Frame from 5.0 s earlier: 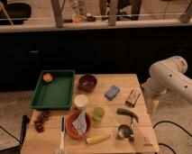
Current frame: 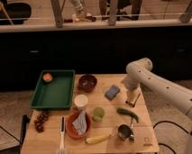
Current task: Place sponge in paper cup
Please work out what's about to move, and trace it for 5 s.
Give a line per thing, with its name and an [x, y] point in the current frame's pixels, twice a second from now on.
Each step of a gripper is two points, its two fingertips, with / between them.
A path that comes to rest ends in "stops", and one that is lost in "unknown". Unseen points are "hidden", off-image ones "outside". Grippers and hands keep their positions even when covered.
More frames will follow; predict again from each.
robot's right gripper: [130, 102]/[123, 85] [128, 101]/[120, 85] [126, 101]/[119, 85] [124, 100]/[117, 85] [122, 101]/[115, 86] [122, 101]/[114, 86] [121, 101]/[114, 86] [122, 102]/[115, 87] stops

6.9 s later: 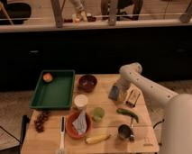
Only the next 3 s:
blue sponge: [114, 93] [114, 92] [114, 93] [115, 94] [115, 95] [115, 96] [115, 97]
robot's right gripper: [123, 101]/[114, 87] [121, 100]/[113, 85] [121, 101]/[112, 87] [118, 98]/[114, 92] [117, 95]/[116, 95] [117, 96]/[116, 95] [118, 96]/[118, 95]

